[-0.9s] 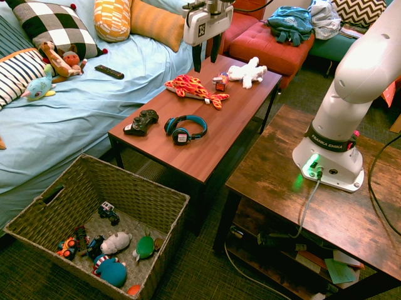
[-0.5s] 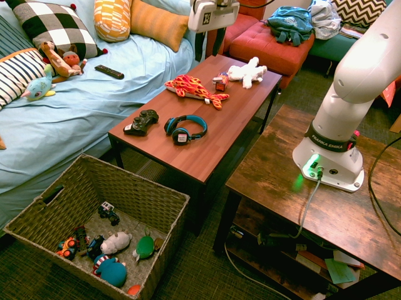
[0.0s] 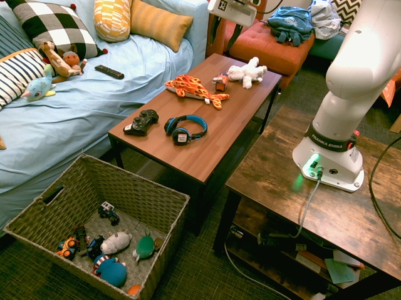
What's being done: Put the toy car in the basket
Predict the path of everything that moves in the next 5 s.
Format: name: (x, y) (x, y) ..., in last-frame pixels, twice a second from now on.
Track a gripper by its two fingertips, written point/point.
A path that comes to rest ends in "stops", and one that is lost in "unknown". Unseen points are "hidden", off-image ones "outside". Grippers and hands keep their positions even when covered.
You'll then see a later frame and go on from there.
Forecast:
orange toy car: (221, 81) (221, 81) (221, 81) (221, 81) (220, 81) (219, 75) (215, 48) (184, 54) (165, 126) (146, 198) (135, 241)
robot gripper: (211, 44)/(227, 51) (220, 60)/(237, 65) (209, 72)/(226, 76) (212, 80)/(229, 83) (213, 82)/(227, 84) (214, 74)/(225, 76) (210, 46)/(220, 47) (176, 53)/(187, 48) (154, 89)/(169, 79) (132, 126)/(151, 111) (118, 148)/(140, 129)

